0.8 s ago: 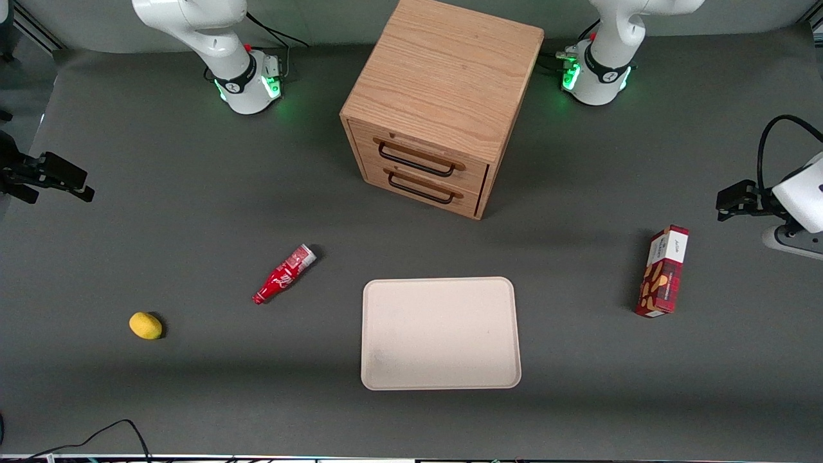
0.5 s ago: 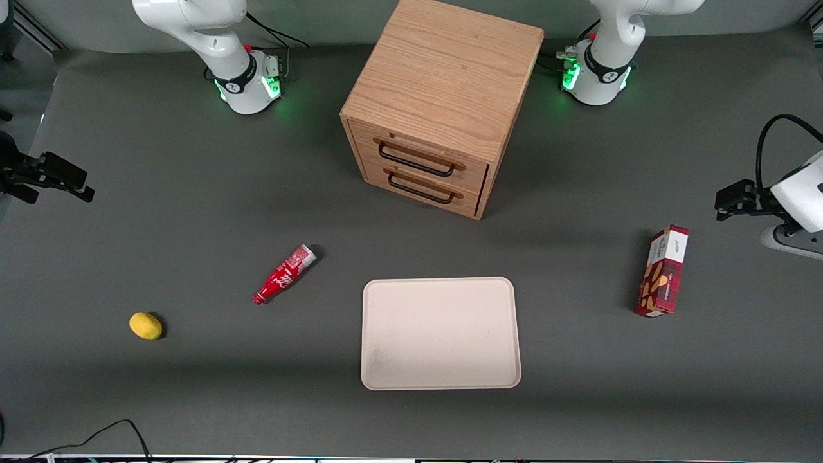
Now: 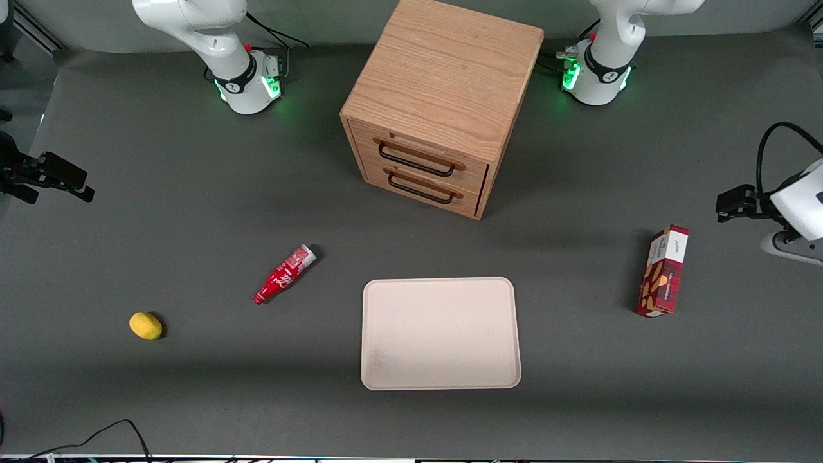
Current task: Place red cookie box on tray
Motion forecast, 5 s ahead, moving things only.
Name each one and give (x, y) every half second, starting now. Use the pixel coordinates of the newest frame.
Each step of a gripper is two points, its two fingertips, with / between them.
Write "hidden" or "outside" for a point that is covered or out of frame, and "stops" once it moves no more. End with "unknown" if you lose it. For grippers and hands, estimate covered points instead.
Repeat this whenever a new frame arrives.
red cookie box: (662, 271) (662, 271) (662, 271) (662, 271) (662, 271) (662, 271) (660, 272) (687, 256) (729, 222) (669, 241) (579, 276)
gripper: (721, 218)/(781, 231) (703, 255)/(753, 268) (662, 267)/(702, 278) (650, 264)/(688, 277) (645, 266)/(682, 278) (651, 270)/(669, 276) (653, 273)/(667, 278) (672, 257)/(687, 264) (723, 221)/(742, 229) (676, 232)/(695, 238) (550, 278)/(568, 282)

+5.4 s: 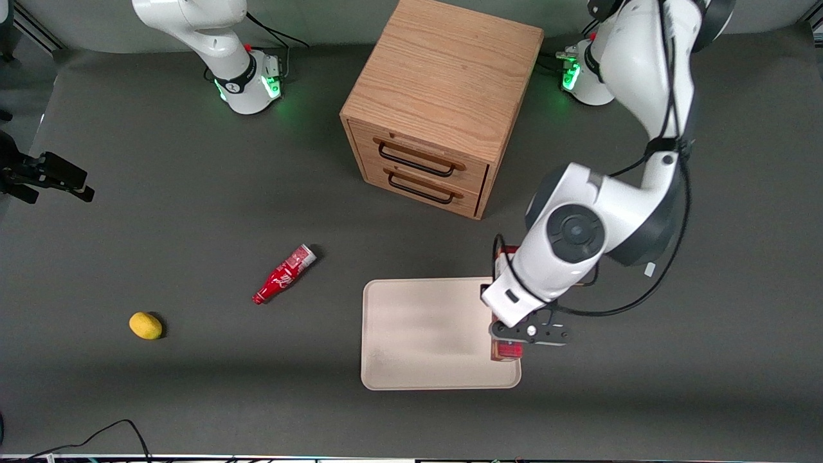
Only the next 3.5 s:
red cookie box: (509, 304) (503, 320) (499, 331) stops
gripper: (499, 308)/(515, 309) (496, 329)/(510, 329) (491, 335)/(505, 335) (483, 333)/(522, 333) (522, 305)/(568, 305) (636, 262)/(688, 265) (721, 205)/(778, 209) (718, 199)/(775, 204)

